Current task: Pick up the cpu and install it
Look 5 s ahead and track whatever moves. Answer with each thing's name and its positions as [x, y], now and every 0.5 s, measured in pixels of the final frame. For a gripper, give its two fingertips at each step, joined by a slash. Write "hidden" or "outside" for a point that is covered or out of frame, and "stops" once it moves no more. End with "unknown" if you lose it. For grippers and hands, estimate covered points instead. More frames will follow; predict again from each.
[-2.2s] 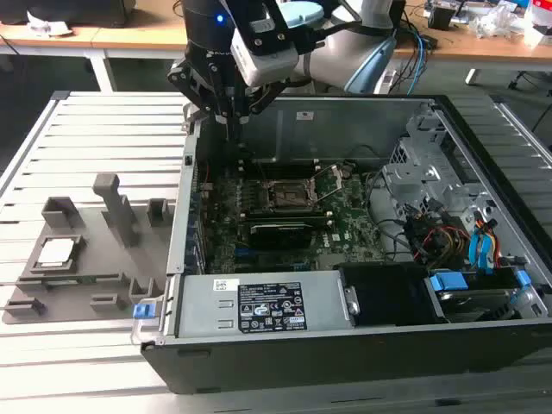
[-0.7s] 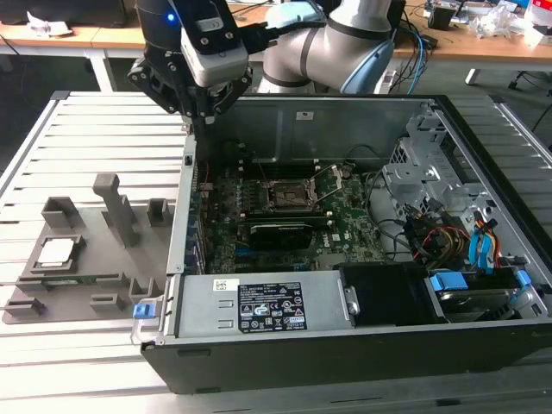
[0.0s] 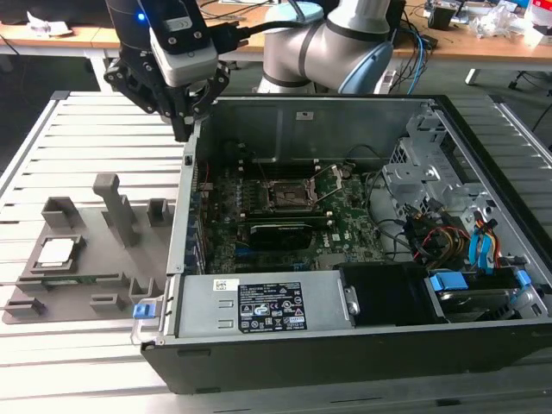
gripper: [192, 153]/[191, 153] [183, 153]/[182, 153] [175, 154]/[175, 154] [165, 154]/[164, 154] [156, 154]/[156, 154] [147, 154]/[147, 154] [138, 155]/[138, 155] [126, 155]/[125, 155] [115, 155]/[115, 155] [108, 155]/[107, 155] [98, 156]/[97, 156]

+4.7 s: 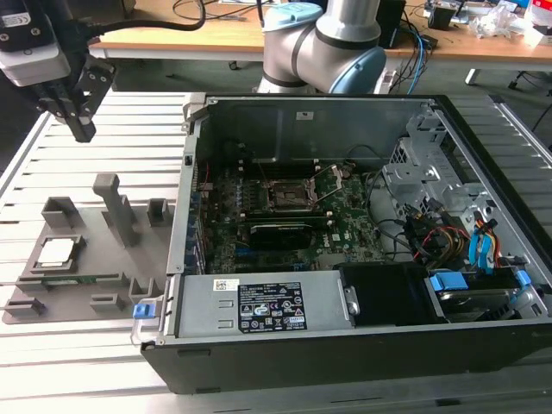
gripper: [103, 155]/[103, 155] [95, 156]/[94, 156] [89, 156]/[89, 156] [81, 156]/[80, 156] [72, 156]/[71, 156] [61, 156]/[60, 156] [51, 157]/[50, 157] [40, 157]/[40, 157] [31, 157]/[31, 157] [25, 157]/[24, 157] [16, 158]/[16, 158]

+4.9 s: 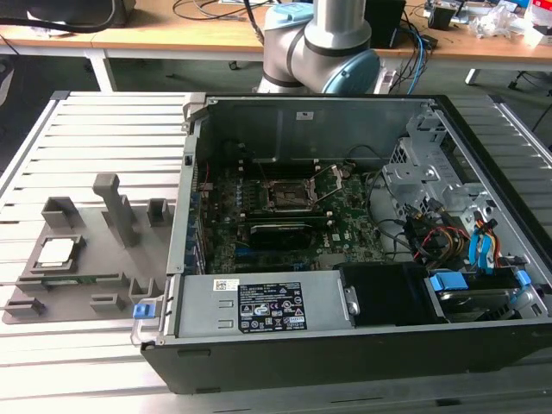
gripper: [18, 158]/[17, 158] [8, 158]/[8, 158] outside outside outside [8, 158]/[8, 158] [16, 160]/[15, 160] [20, 161]/[19, 161] [21, 164]/[21, 164] [20, 167]/[20, 167] [21, 169]/[20, 169]

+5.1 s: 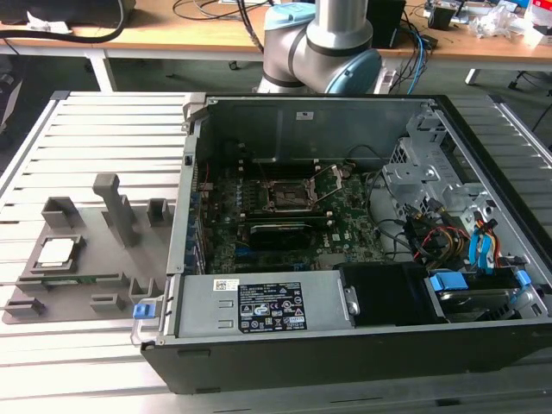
gripper: [22, 169]/[21, 169] [26, 169]/[26, 169] [26, 169]/[26, 169] [26, 169]/[26, 169] [30, 169]/[22, 169] [43, 168]/[8, 167] [52, 165]/outside [53, 166]/outside [55, 170]/outside [58, 174]/[1, 173] [59, 177]/[4, 176]

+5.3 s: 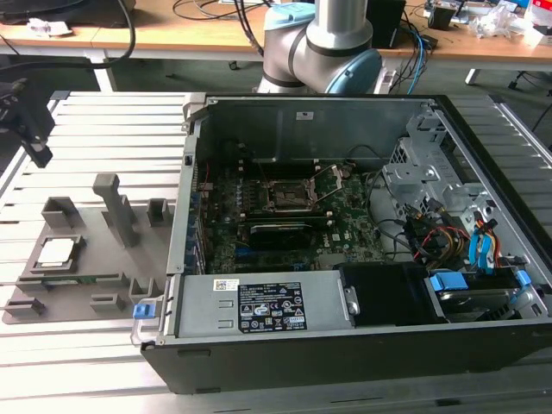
gripper: [61, 179]/[6, 178] [63, 182]/[8, 181] [64, 185]/[10, 184] [66, 188]/[13, 188] [69, 192]/[16, 191] [71, 196]/[19, 195] [73, 199]/[21, 198] [75, 202]/[24, 202] [77, 206]/[27, 205] [79, 209]/[29, 208] [81, 212]/[32, 211]

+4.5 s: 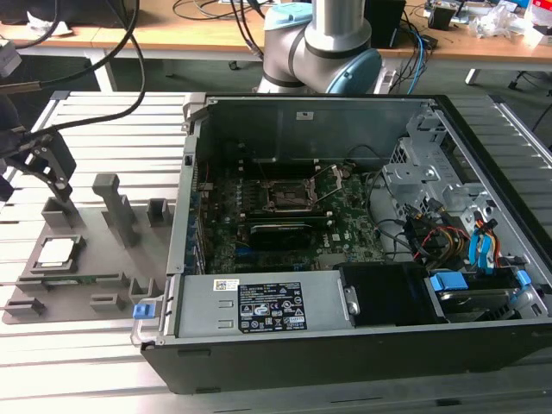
gripper: [79, 209]/[29, 208] [81, 212]/[32, 211] [82, 214]/[34, 213] [84, 217]/[36, 216] [90, 226]/[44, 226] [92, 229]/[46, 228] [93, 231]/[47, 230] [93, 232]/[47, 233] [92, 234]/[45, 236] [92, 237]/[46, 240] [90, 238]/[44, 242]

